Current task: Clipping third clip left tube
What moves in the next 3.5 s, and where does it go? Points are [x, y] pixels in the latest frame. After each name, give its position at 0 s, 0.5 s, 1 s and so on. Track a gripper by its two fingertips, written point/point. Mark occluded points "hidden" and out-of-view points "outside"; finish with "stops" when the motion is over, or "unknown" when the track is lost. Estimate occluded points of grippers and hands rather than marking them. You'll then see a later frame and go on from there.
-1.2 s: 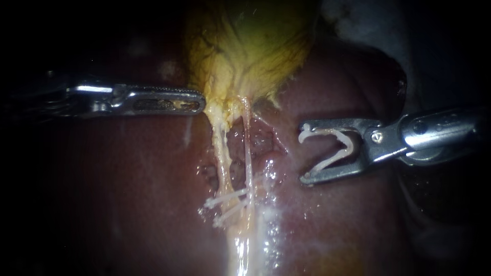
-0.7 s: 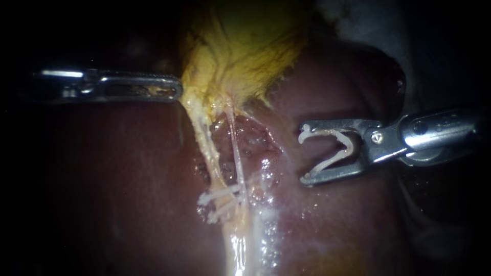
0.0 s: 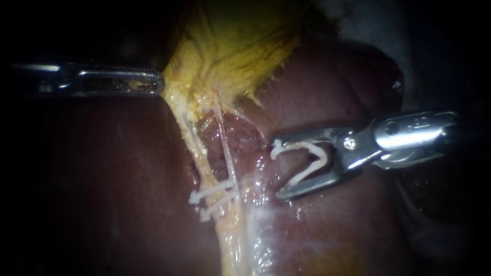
white surgical clip: [300, 164] [253, 173] [241, 175] [234, 176] [221, 175] [207, 172] [199, 170] [196, 167]
right gripper: [272, 143]/[277, 196] [225, 156]/[233, 205] [216, 162]/[223, 203] [211, 167]/[215, 203] [196, 169]/[201, 200] [179, 167]/[188, 198] [170, 168]/[178, 192] [166, 170]/[171, 182]

